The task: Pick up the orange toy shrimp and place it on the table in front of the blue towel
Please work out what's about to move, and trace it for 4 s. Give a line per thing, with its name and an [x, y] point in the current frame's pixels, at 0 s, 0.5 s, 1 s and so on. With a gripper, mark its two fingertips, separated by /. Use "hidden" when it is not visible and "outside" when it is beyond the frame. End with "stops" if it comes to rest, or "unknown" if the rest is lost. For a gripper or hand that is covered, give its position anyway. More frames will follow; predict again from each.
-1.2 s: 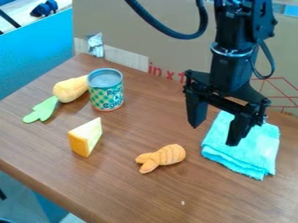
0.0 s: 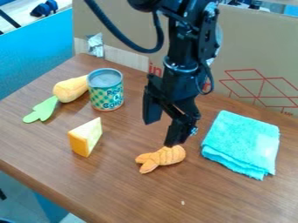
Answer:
orange toy shrimp: [162, 157] [161, 157] [160, 157] [159, 157] [157, 152] [235, 191] [259, 219] [254, 217] [251, 216]
black robot gripper: [150, 123]/[171, 146] [150, 131]/[170, 152] [150, 140]/[169, 158] [150, 149]/[169, 164] [150, 148]/[168, 160] [223, 187]/[250, 200] [247, 218]/[277, 221] [236, 209]/[275, 214] [229, 204]/[274, 209]

